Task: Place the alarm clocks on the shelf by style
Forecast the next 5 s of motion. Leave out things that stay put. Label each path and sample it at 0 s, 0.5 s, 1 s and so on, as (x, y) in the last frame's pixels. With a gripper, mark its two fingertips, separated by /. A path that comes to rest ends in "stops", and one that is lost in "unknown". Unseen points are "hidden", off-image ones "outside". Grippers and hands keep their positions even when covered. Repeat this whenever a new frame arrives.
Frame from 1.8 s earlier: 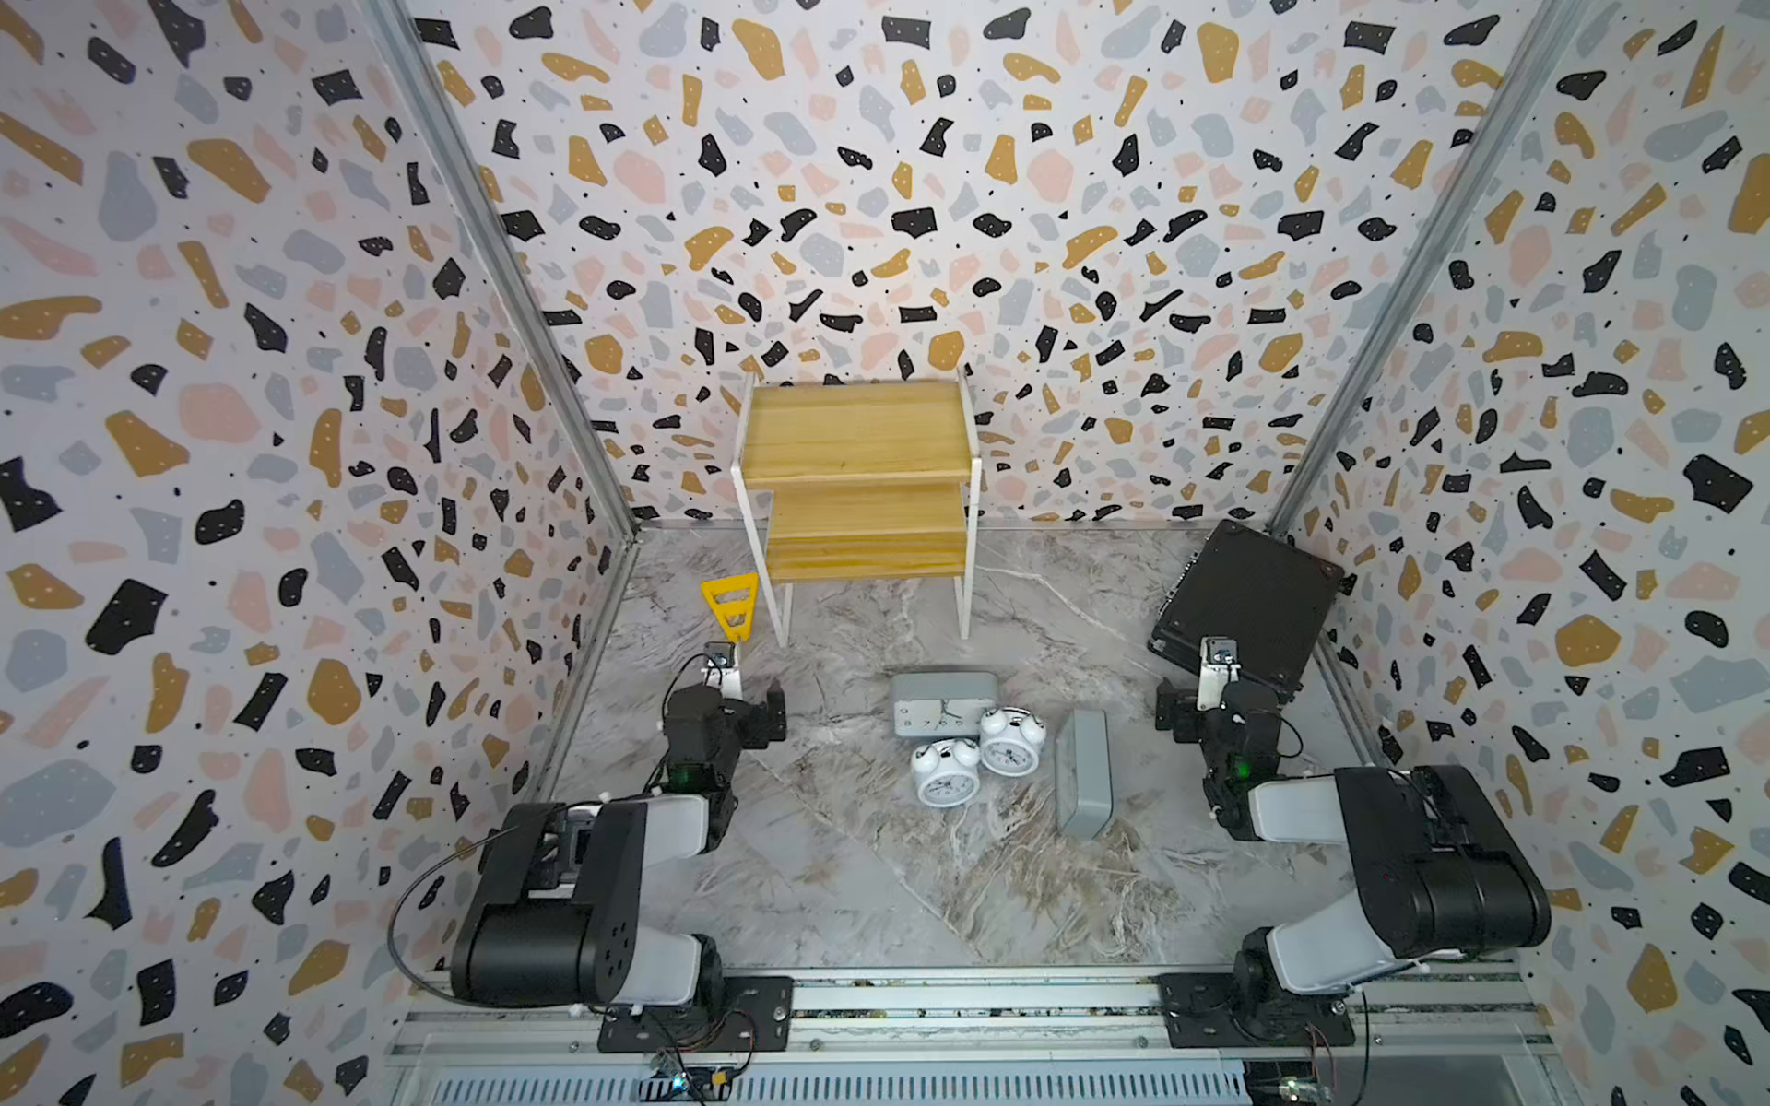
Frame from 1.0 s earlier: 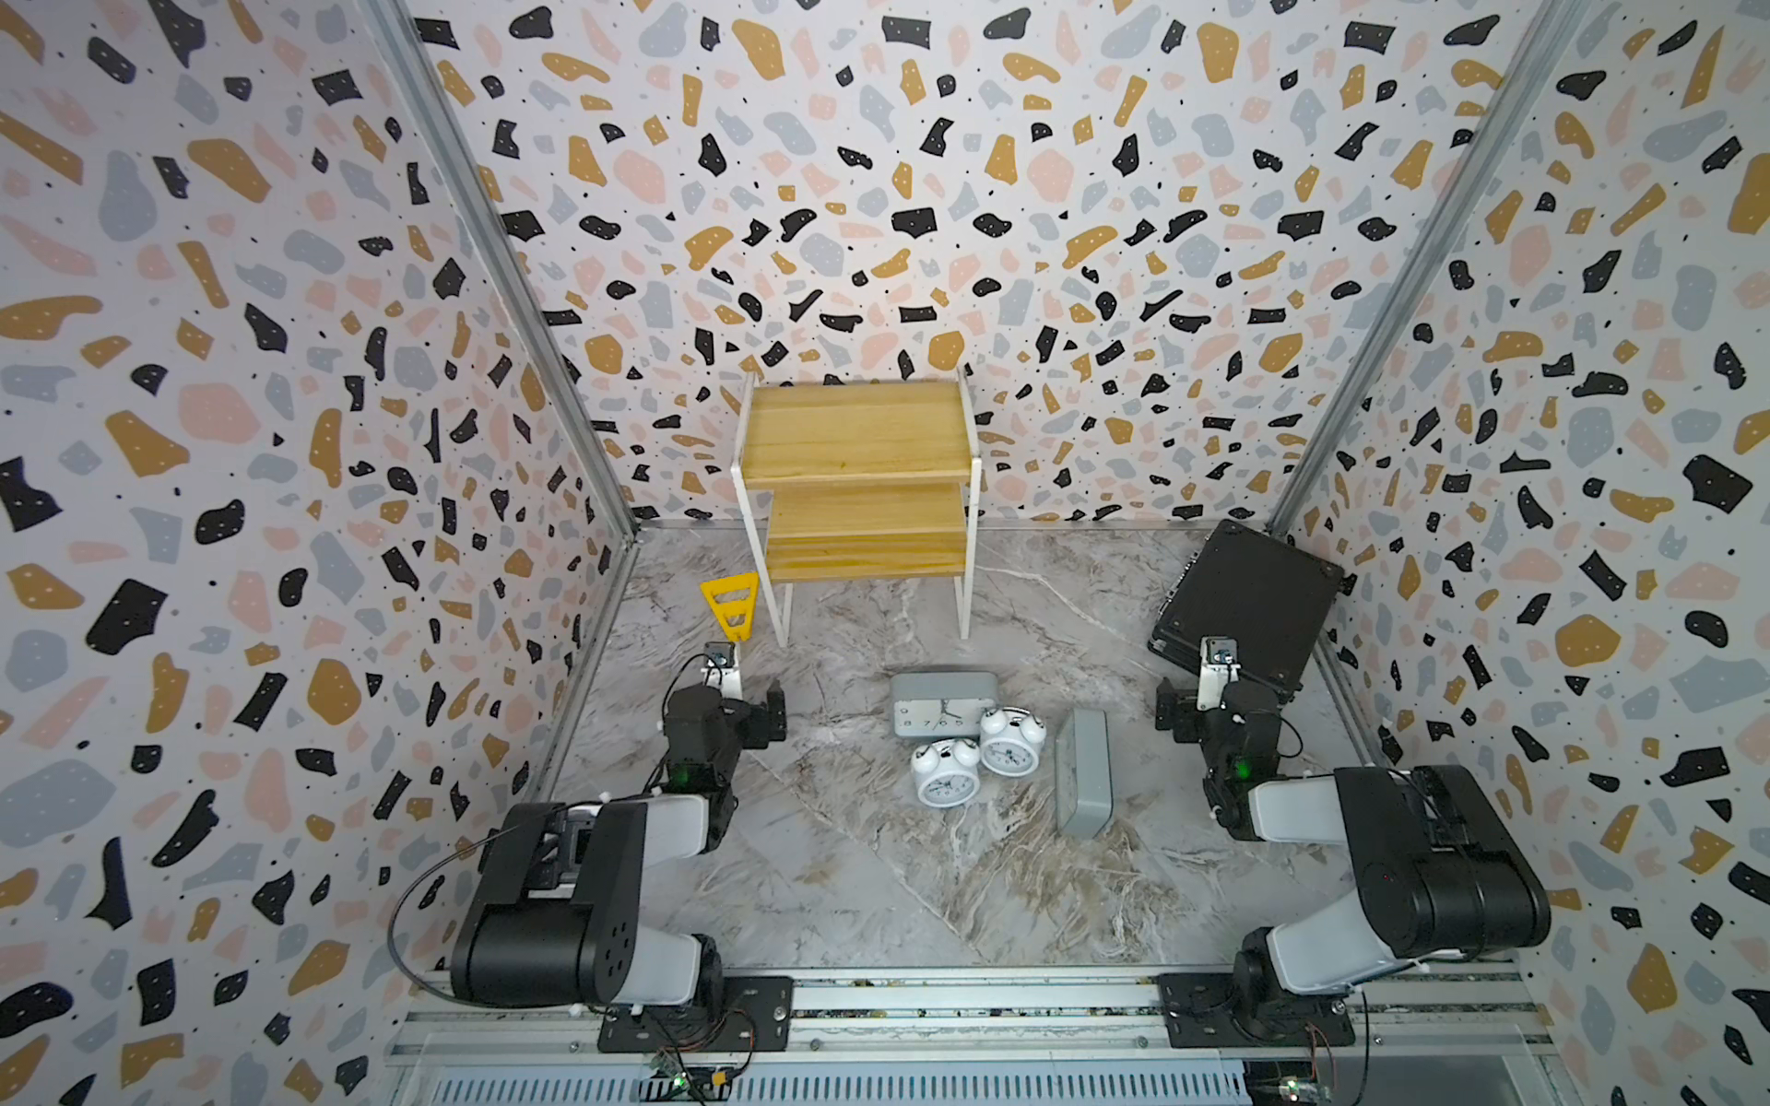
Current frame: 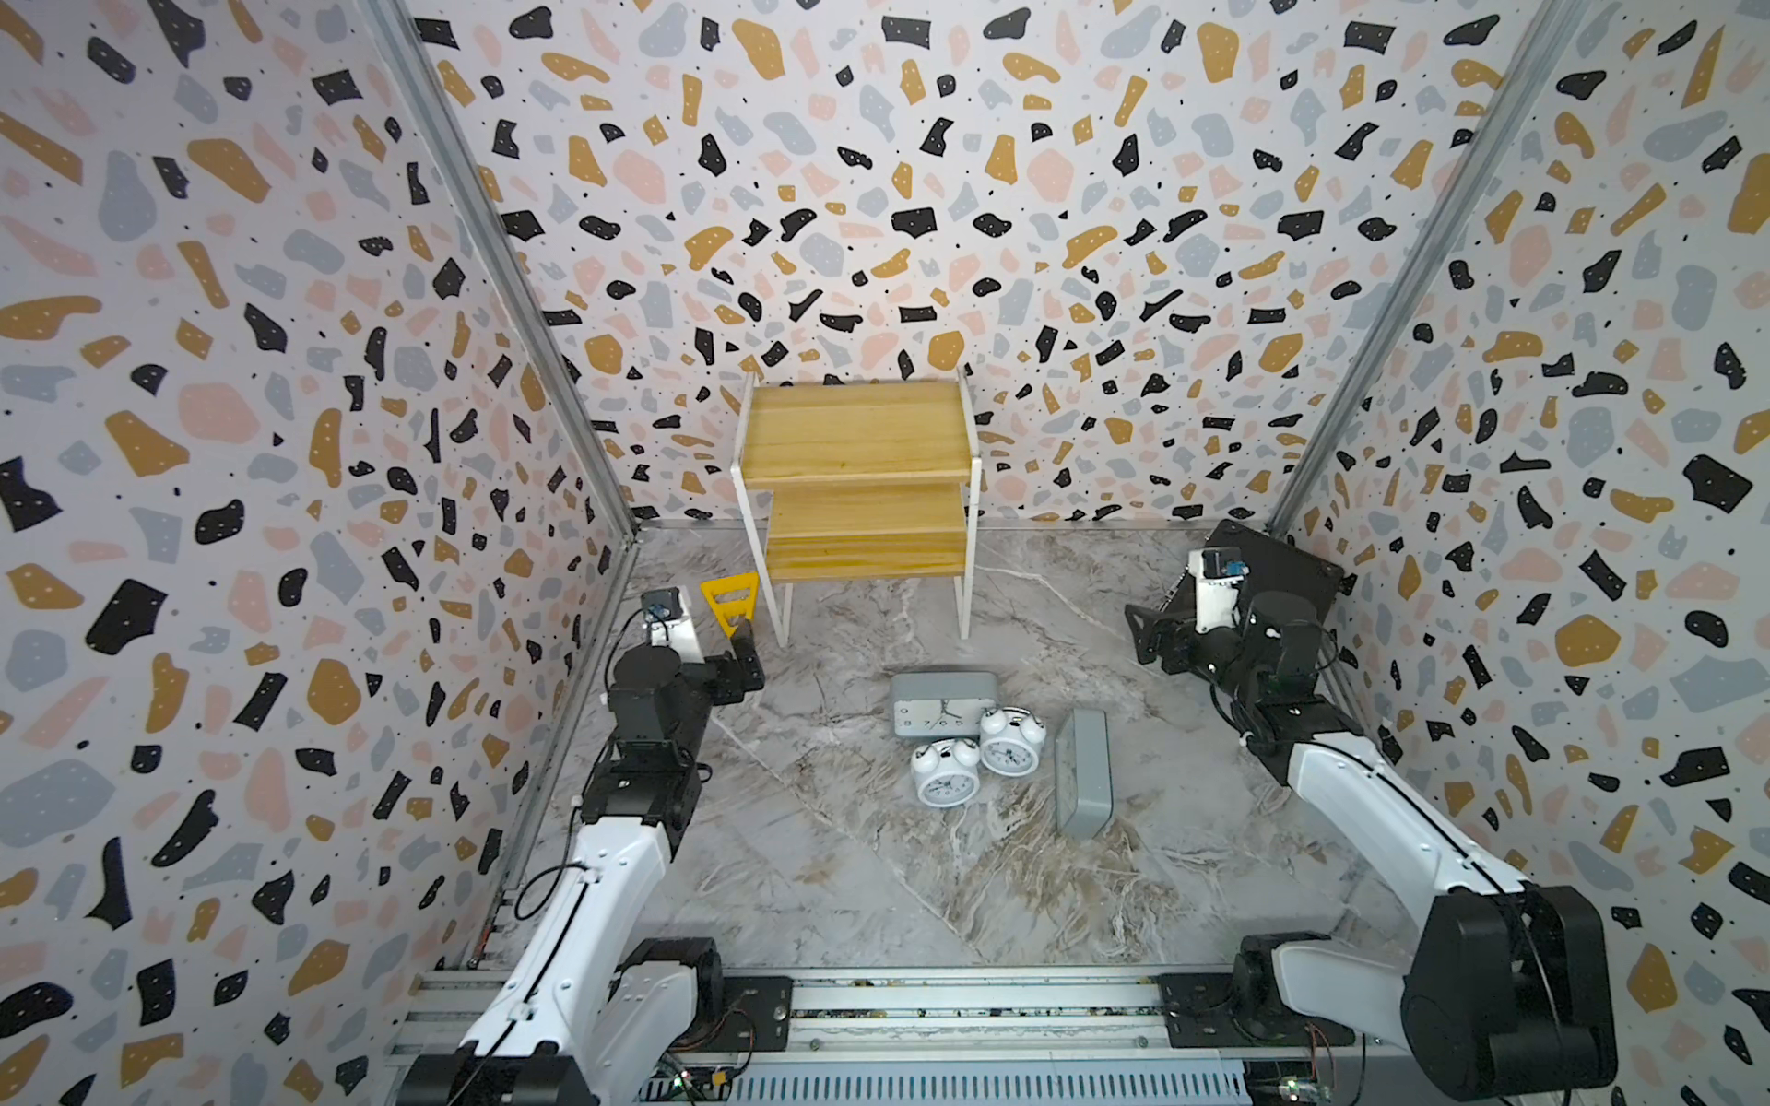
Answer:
wooden two-tier shelf with white frame: (860, 495) (860, 495) (860, 495) (860, 495) (874, 501) (912, 512) (964, 523) (993, 531) stops
left gripper: (747, 619)/(691, 614) (769, 576)/(731, 570) (772, 540)/(741, 534) (768, 523)/(749, 519) (780, 529)/(766, 523) (818, 545)/(804, 536) (868, 562)/(854, 551) (892, 570)/(877, 559) (881, 579)/(855, 562) (878, 650)/(848, 629) (891, 701)/(869, 676)
right gripper: (1126, 606)/(1181, 597) (1023, 568)/(1063, 551) (965, 534)/(999, 521) (960, 521)/(981, 514) (978, 527)/(994, 520) (1018, 538)/(1034, 530) (1071, 553)/(1087, 544) (1095, 572)/(1112, 561) (1105, 584)/(1136, 573) (1115, 628)/(1155, 614) (1119, 654)/(1161, 638)

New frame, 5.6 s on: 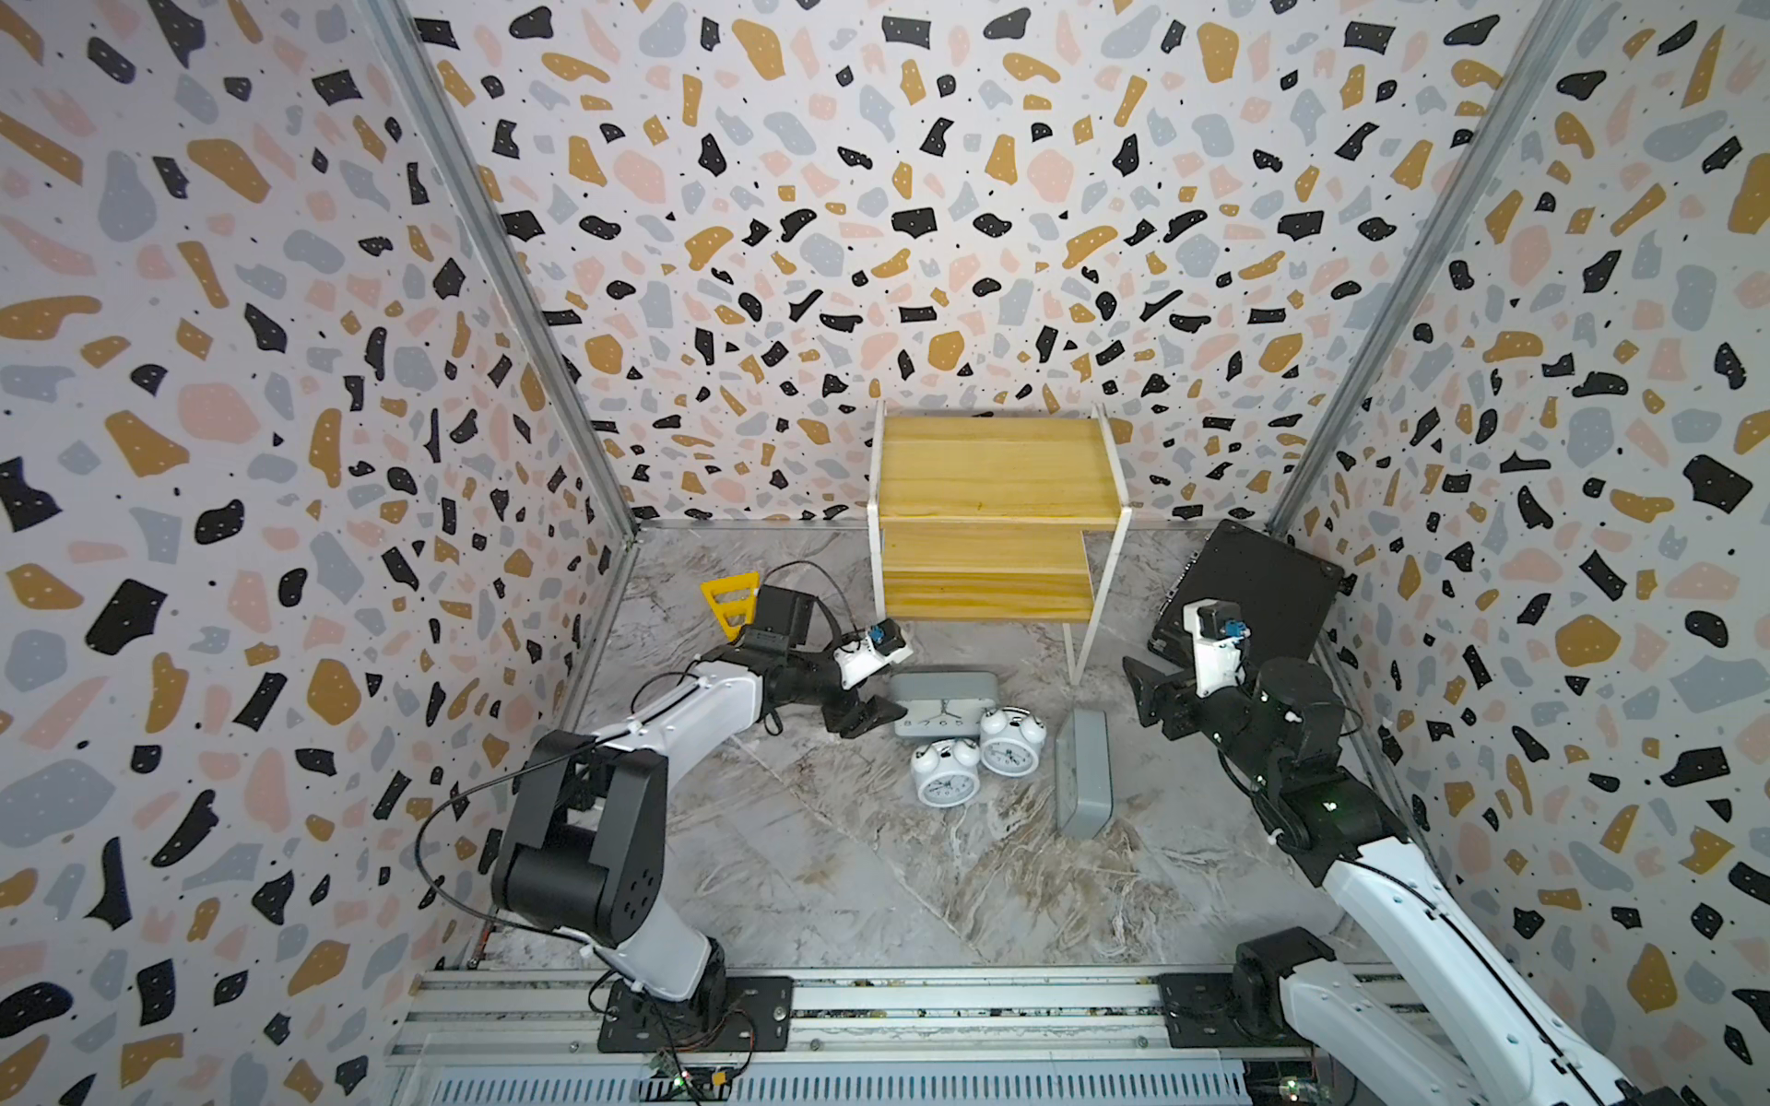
grey rectangular alarm clock: (943, 705) (943, 705) (940, 705) (927, 700) (932, 669) (963, 677) (986, 693) (990, 694) (994, 666) (1003, 613) (998, 625)
left gripper: (907, 713)/(896, 683) (918, 708)/(909, 680) (913, 710)/(905, 683) (900, 705)/(891, 678) (894, 679)/(885, 649) (919, 683)/(911, 650) (944, 693)/(938, 660) (946, 694)/(940, 661) (942, 669)/(920, 621) (922, 633)/(900, 584) (943, 653)/(930, 609)
right gripper: (1123, 658)/(1164, 641) (1120, 661)/(1162, 641) (1120, 661)/(1161, 641) (1117, 663)/(1159, 641) (1081, 664)/(1123, 618) (1058, 682)/(1074, 622) (1049, 704)/(1057, 638) (1041, 696)/(1050, 652) (1043, 661)/(1054, 630) (1061, 610)/(1072, 573) (1056, 620)/(1067, 580)

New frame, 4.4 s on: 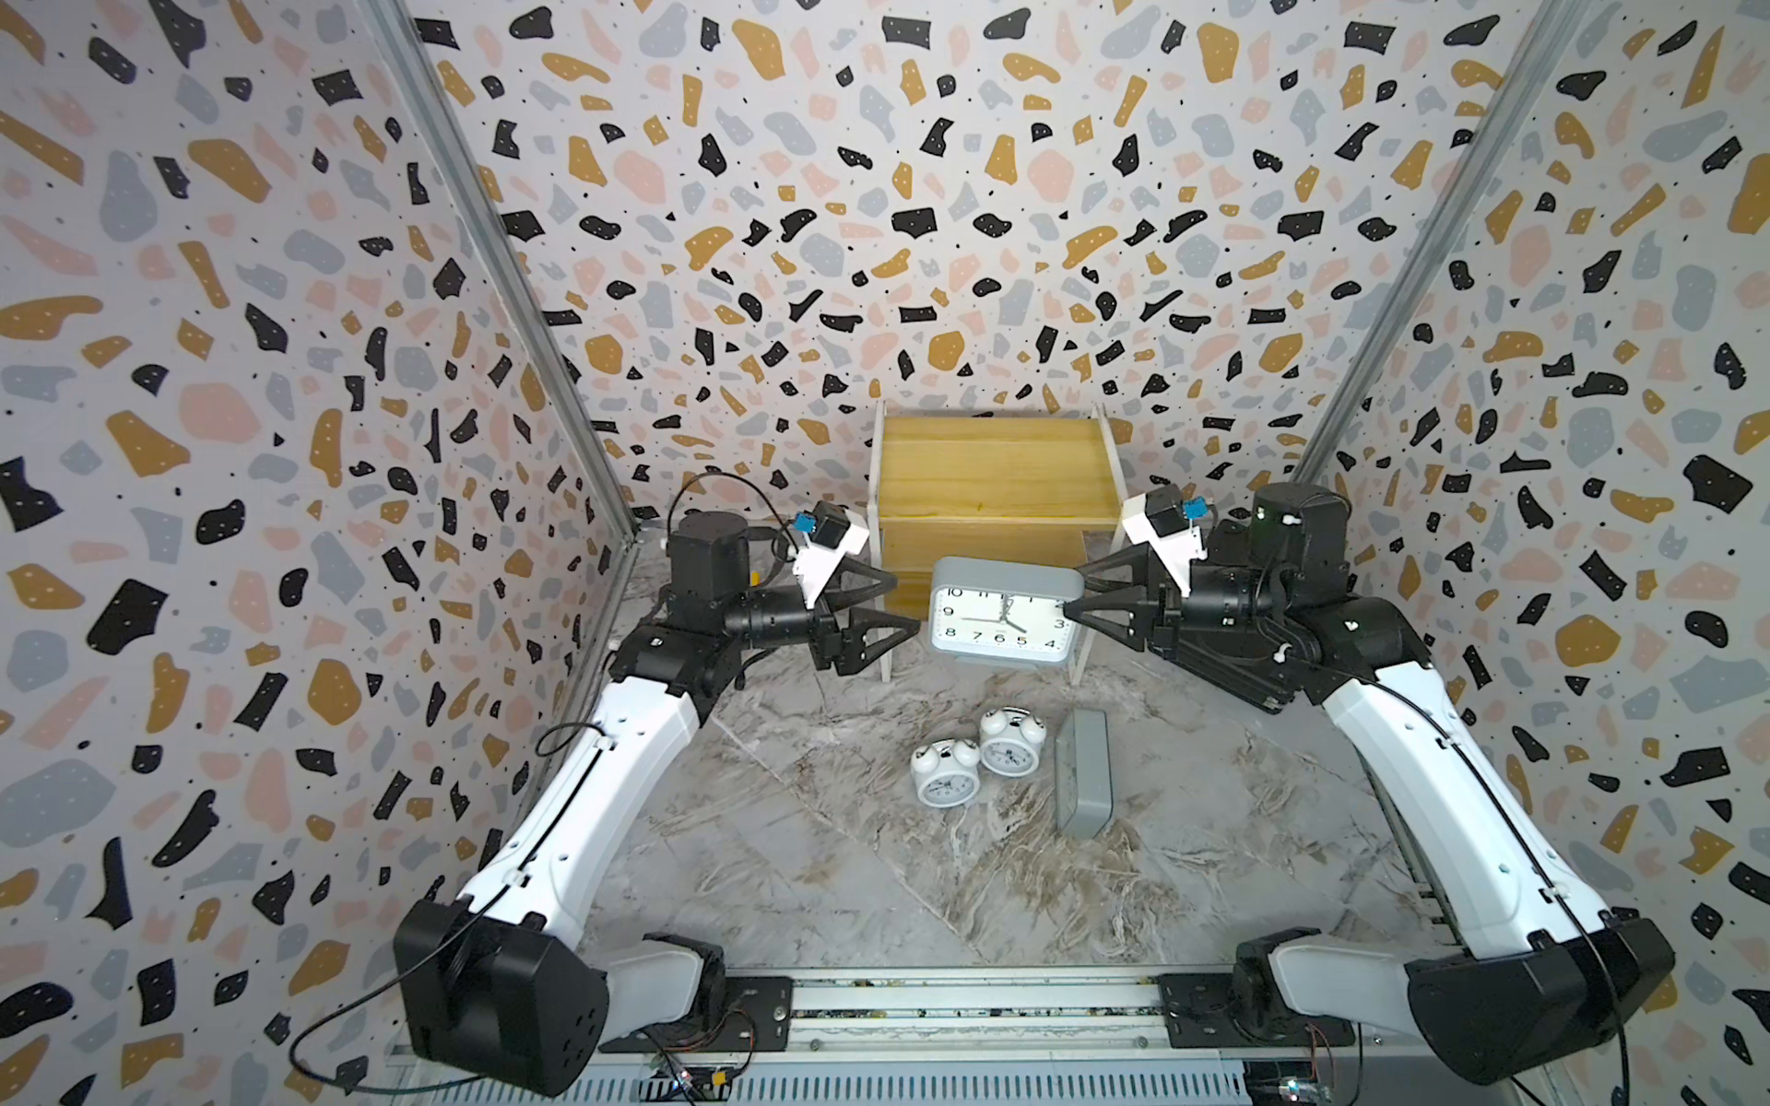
grey rectangular alarm clock: (1004, 611) (998, 625) (996, 626) (994, 627) (945, 607) (866, 572) (791, 536) (777, 536) (805, 545) (835, 551) (871, 553)
left gripper: (918, 630)/(896, 581) (943, 653)/(929, 608) (944, 653)/(932, 612) (945, 653)/(934, 615) (905, 640)/(889, 608) (838, 619)/(813, 594) (777, 586)/(744, 572) (766, 570)/(736, 559) (792, 575)/(767, 559) (816, 578)/(798, 557) (843, 578)/(829, 554)
right gripper: (1062, 608)/(1073, 572) (1057, 619)/(1067, 581) (1055, 622)/(1066, 579) (1054, 624)/(1065, 578) (1078, 602)/(1102, 566) (1117, 564)/(1164, 547) (1106, 561)/(1145, 542) (1106, 547)/(1134, 534) (1103, 546)/(1125, 535) stops

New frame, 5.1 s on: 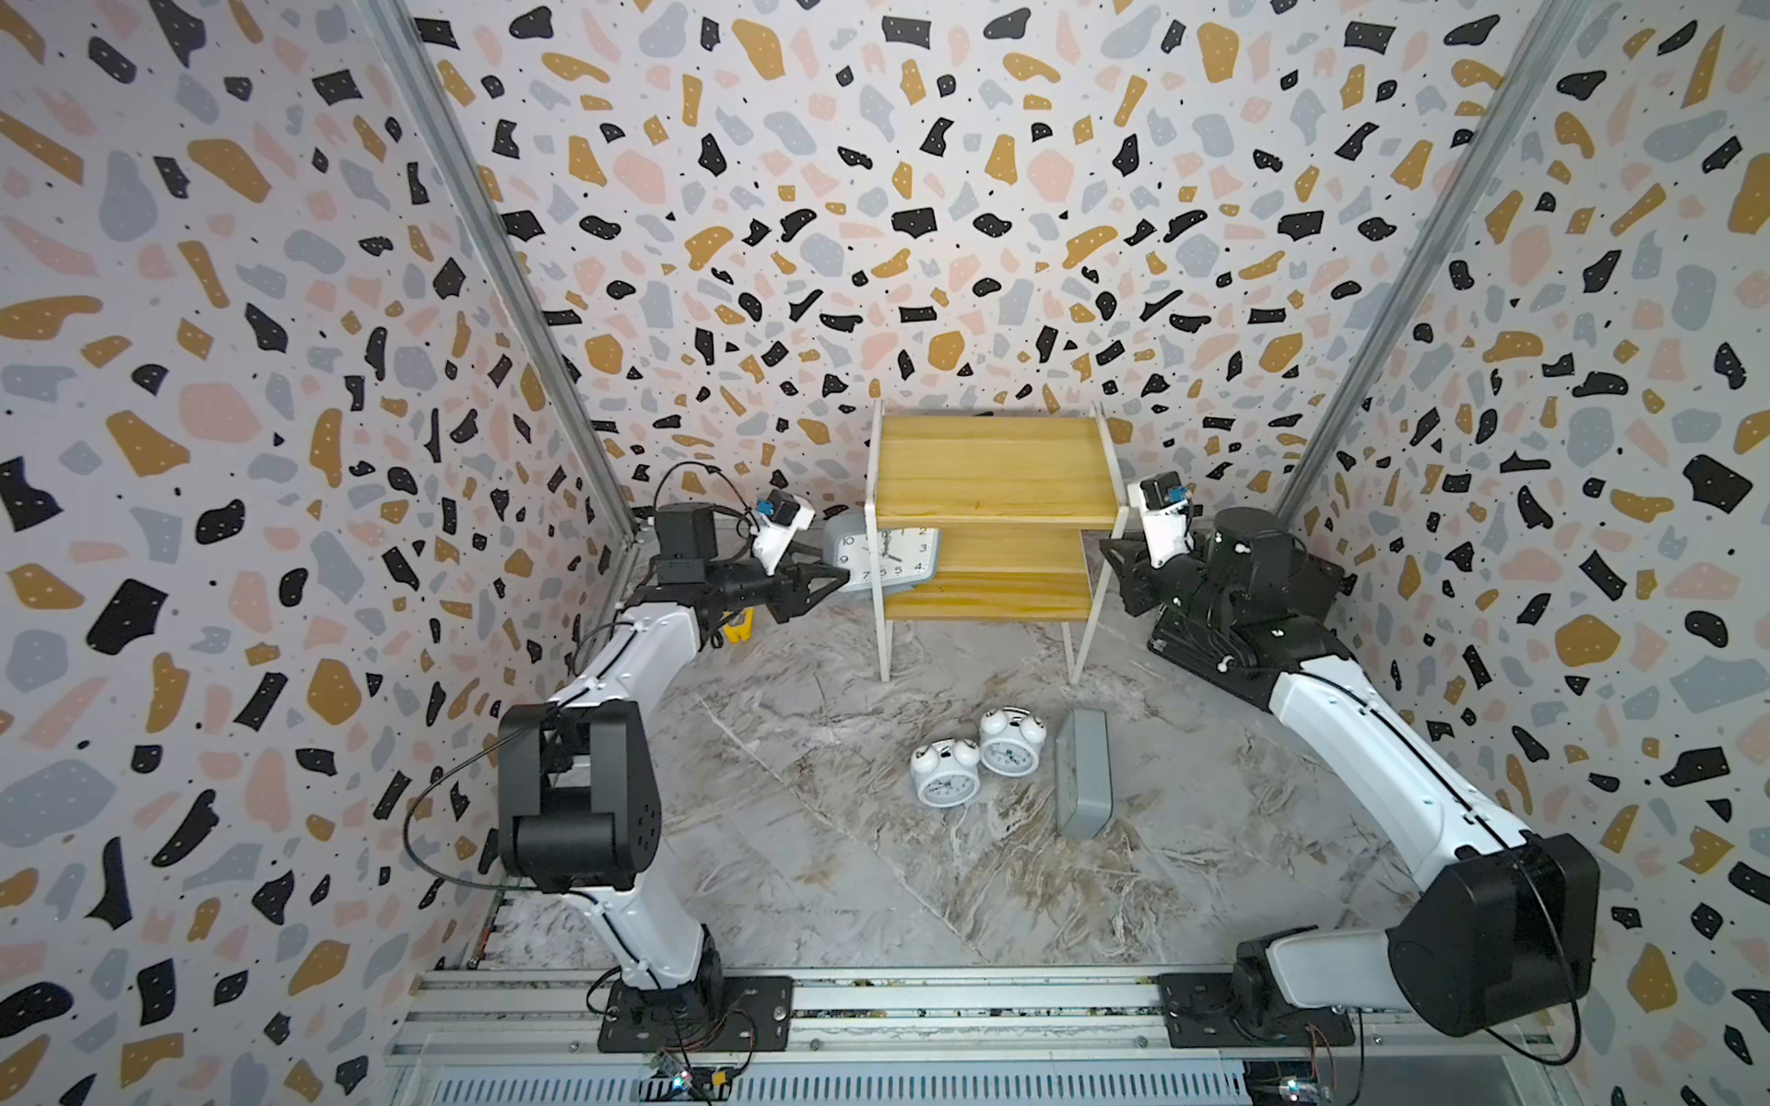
grey rectangular alarm clock: (880, 553) (896, 547) (919, 547) (933, 552) stops
left gripper: (849, 578)/(835, 553) (868, 564)/(855, 542) (885, 559)/(875, 540) (897, 567)/(888, 546) (901, 572)/(893, 550) (902, 575)/(893, 550) (902, 577)/(891, 550) (899, 578)/(886, 548) (877, 580)/(859, 547) (849, 582)/(819, 560) (828, 592)/(787, 582)
right gripper: (1098, 545)/(1117, 536) (1098, 545)/(1117, 536) (1098, 545)/(1117, 536) (1098, 545)/(1117, 536) (1096, 547)/(1117, 539) (1095, 553)/(1117, 542) (1095, 553)/(1117, 542) (1091, 557)/(1119, 542) (1090, 561)/(1129, 544) (1112, 599)/(1153, 585) (1130, 653)/(1169, 641)

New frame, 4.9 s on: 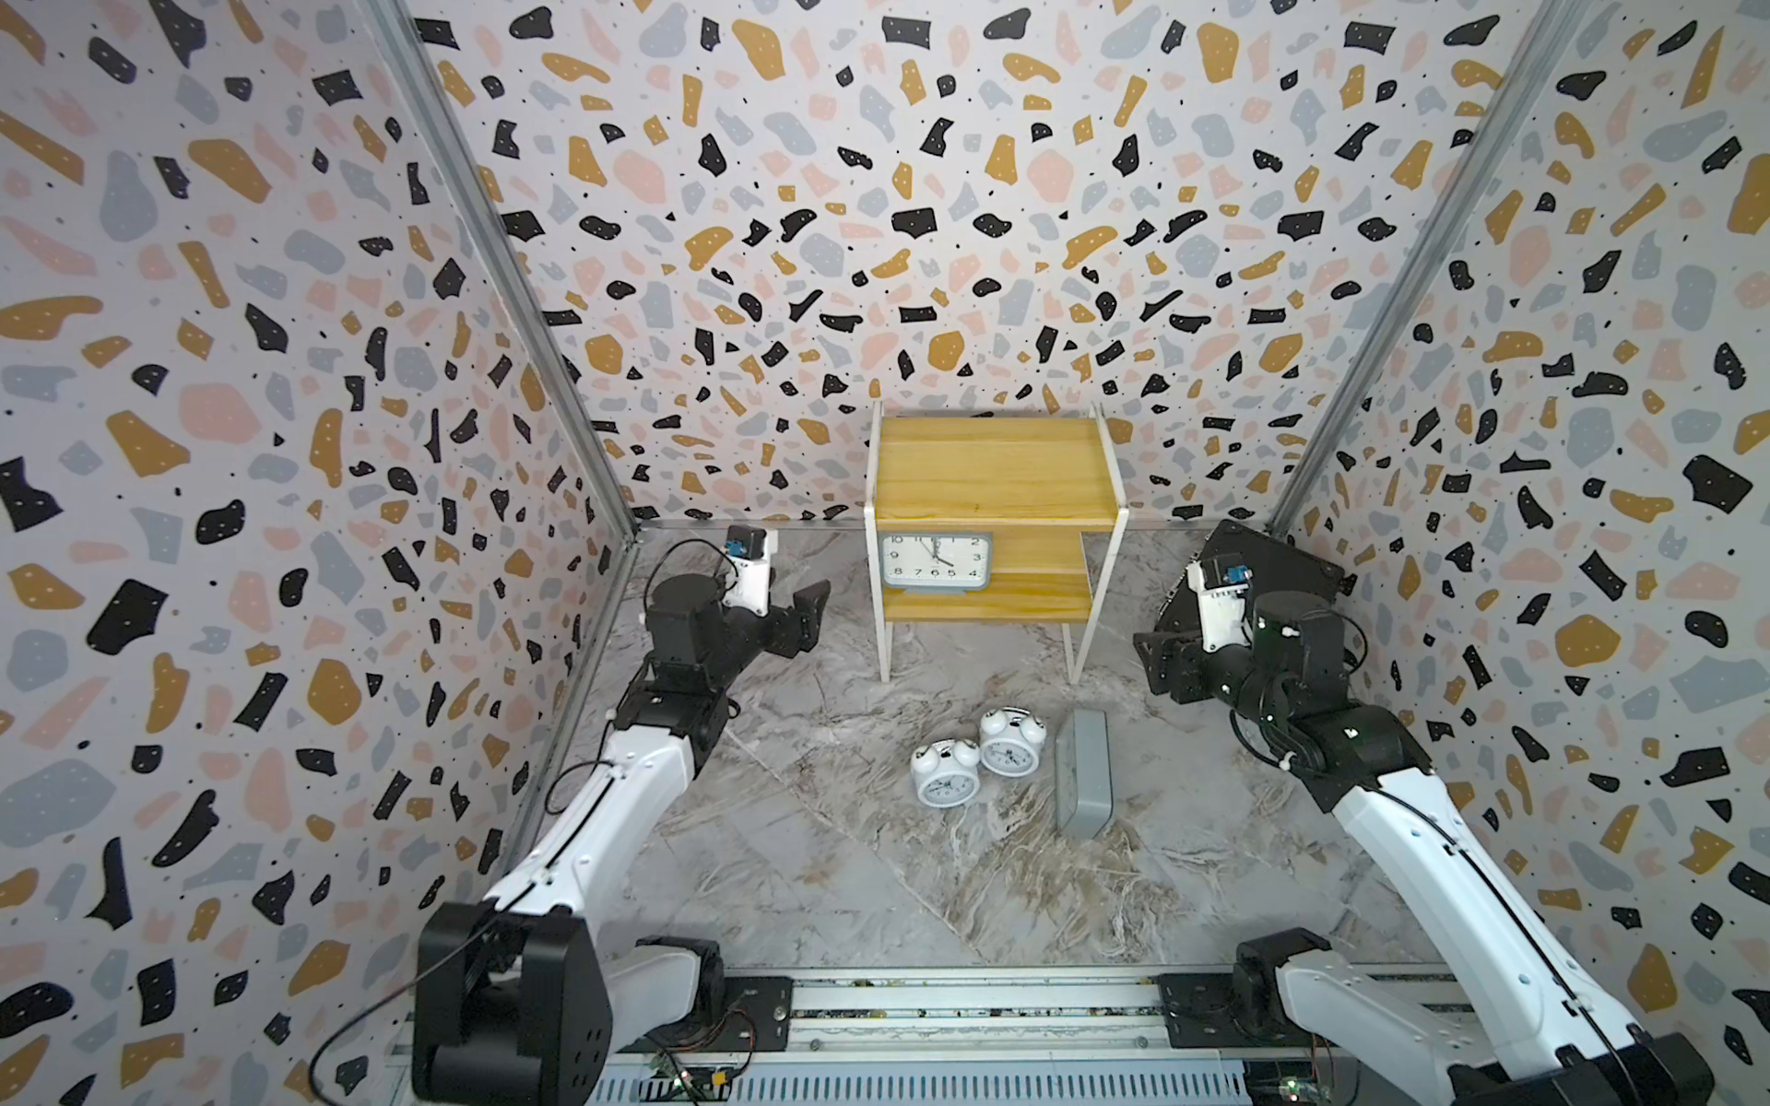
grey rectangular alarm clock: (1084, 771) (1084, 771) (1084, 771) (1084, 771) (1081, 768) (1098, 768) (1107, 740) (1070, 694) (1041, 709) (1012, 724) (1011, 728)
left gripper: (827, 583)/(785, 572) (831, 629)/(795, 621) (834, 651)/(802, 646) (838, 653)/(807, 650) (841, 654)/(810, 651) (846, 657)/(815, 654) (884, 666)/(850, 652) (946, 683)/(921, 633) (960, 694)/(944, 639) (973, 705)/(968, 644) (979, 707)/(979, 658)
right gripper: (1134, 636)/(1175, 625) (1115, 723)/(1145, 708) (1092, 764)/(1119, 746) (1065, 766)/(1095, 744) (1067, 760)/(1096, 740) (1085, 763)/(1113, 743) (1097, 743)/(1123, 723) (1073, 705)/(1095, 683) (1048, 716)/(1070, 690) (1023, 727)/(1045, 697) (1022, 730)/(1044, 697)

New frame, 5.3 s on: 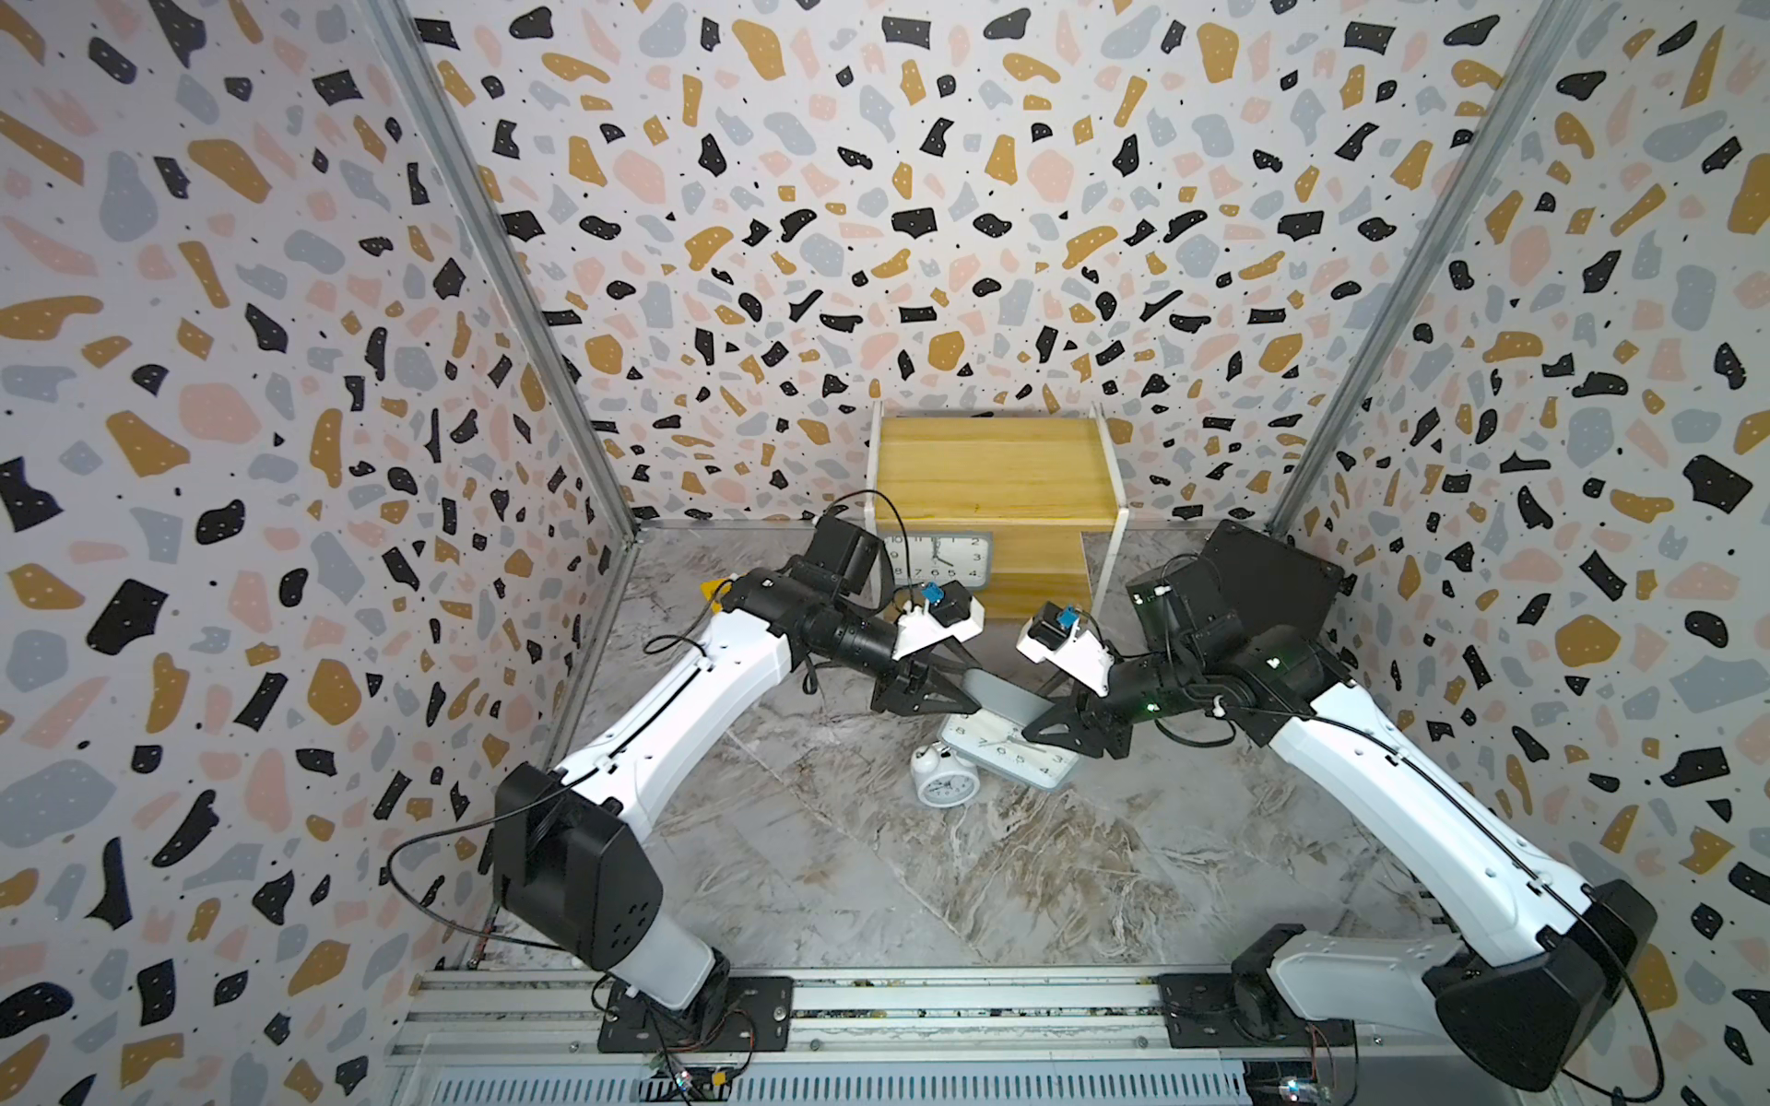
grey rectangular alarm clock: (1009, 730) (1004, 724) (995, 682) (997, 653) (1006, 648) (1013, 649) (1021, 633) (1064, 542) (1122, 459) (1184, 436) (1217, 451)
left gripper: (982, 708)/(985, 669) (982, 697)/(985, 666) (960, 664)/(958, 637) (955, 643)/(947, 618) (960, 637)/(951, 608) (964, 634)/(956, 599) (965, 636)/(946, 578) (940, 618)/(899, 567) (917, 602)/(871, 568) (898, 576)/(850, 551) (893, 556)/(844, 536)
right gripper: (1021, 733)/(1043, 697) (1021, 713)/(1048, 664) (1055, 682)/(1080, 629) (1066, 674)/(1086, 619) (1067, 669)/(1084, 619) (1065, 665)/(1084, 624) (1062, 650)/(1081, 619) (1097, 570)/(1121, 546) (1140, 491)/(1170, 478) (1189, 465)/(1222, 460) (1217, 473)/(1250, 470)

